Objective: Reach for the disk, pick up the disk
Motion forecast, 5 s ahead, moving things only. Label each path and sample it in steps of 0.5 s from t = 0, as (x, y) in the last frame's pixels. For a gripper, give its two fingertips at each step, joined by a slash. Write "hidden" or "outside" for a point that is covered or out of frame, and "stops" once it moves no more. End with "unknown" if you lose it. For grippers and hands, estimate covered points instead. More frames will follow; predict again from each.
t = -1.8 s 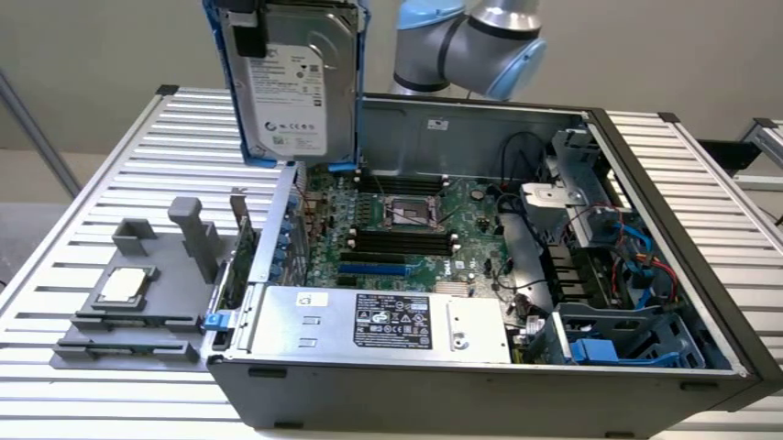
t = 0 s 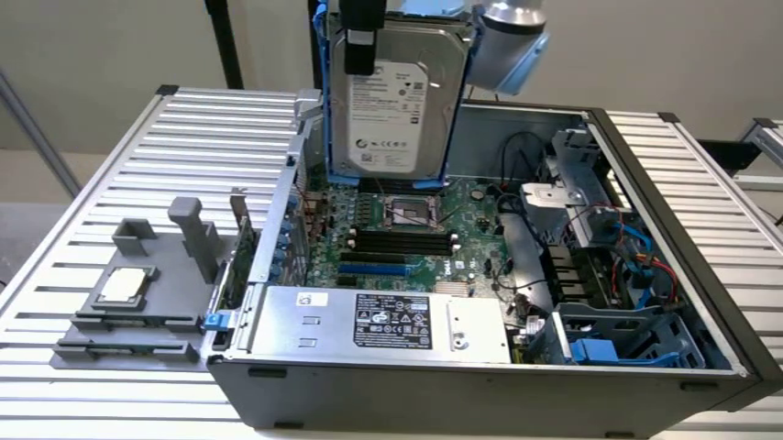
hard drive in blue caddy: (393, 100) (425, 107) (457, 113) (486, 119) (516, 127) (536, 138) (559, 149) (585, 160) (615, 170) (646, 180) (679, 190)
robot gripper: (360, 72)/(361, 60) (391, 79)/(391, 67) (423, 86)/(422, 74) (456, 93)/(454, 81) (486, 101)/(483, 89) (508, 114)/(504, 101) (531, 127)/(527, 114) (558, 141)/(553, 127) (591, 154)/(585, 139) (627, 166)/(620, 151) (670, 174)/(661, 160)

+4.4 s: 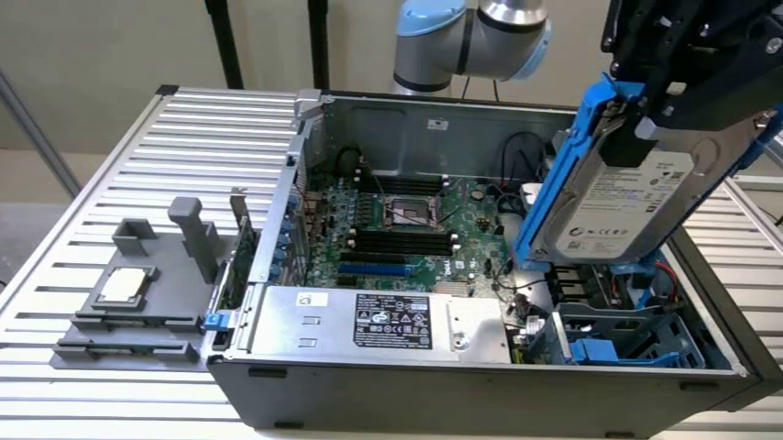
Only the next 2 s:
hard drive in blue caddy: (640, 178) (672, 188) (706, 198) (720, 202) (727, 203)
robot gripper: (619, 164)/(612, 149) (661, 173)/(652, 158) (704, 182)/(694, 167) (721, 186)/(710, 172) (728, 188)/(717, 174)

